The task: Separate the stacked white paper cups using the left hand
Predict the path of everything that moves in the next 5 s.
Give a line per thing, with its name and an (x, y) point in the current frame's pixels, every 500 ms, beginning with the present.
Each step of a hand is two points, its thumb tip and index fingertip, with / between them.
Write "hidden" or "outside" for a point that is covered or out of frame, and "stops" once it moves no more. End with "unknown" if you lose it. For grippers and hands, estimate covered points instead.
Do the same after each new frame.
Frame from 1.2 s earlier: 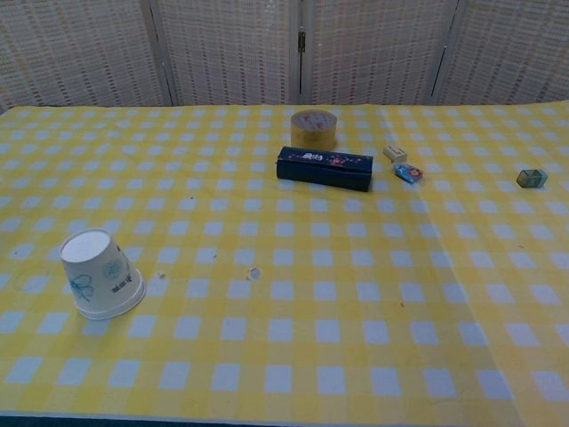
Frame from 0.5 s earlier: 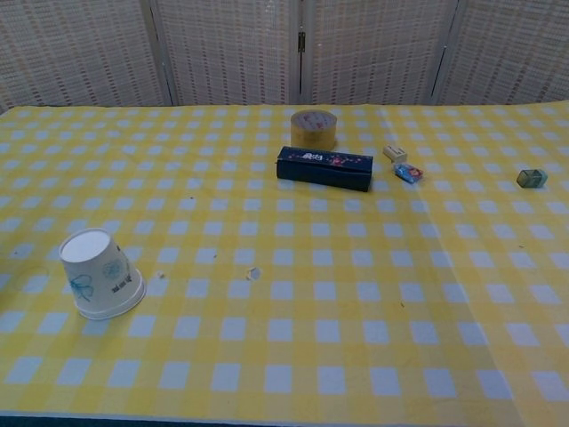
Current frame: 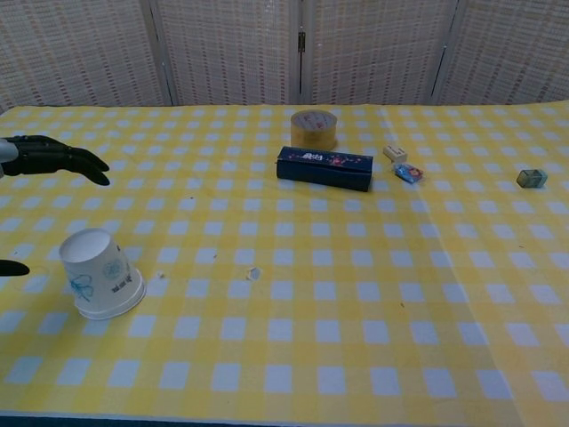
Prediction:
white paper cup: (100, 271) (100, 271) (100, 271) (100, 271) (101, 270) (99, 257) (87, 220) (59, 185) (29, 211) (28, 257) (42, 268)
left robot hand: (28, 270)/(108, 183) (74, 278)/(144, 216) (78, 280)/(140, 231) (77, 270)/(132, 231) (75, 268)/(124, 235) (73, 254)/(115, 225) (59, 215)/(101, 185) (27, 180)/(70, 148) (1, 208)/(40, 175) (7, 257)/(43, 224) (14, 257)/(56, 218)

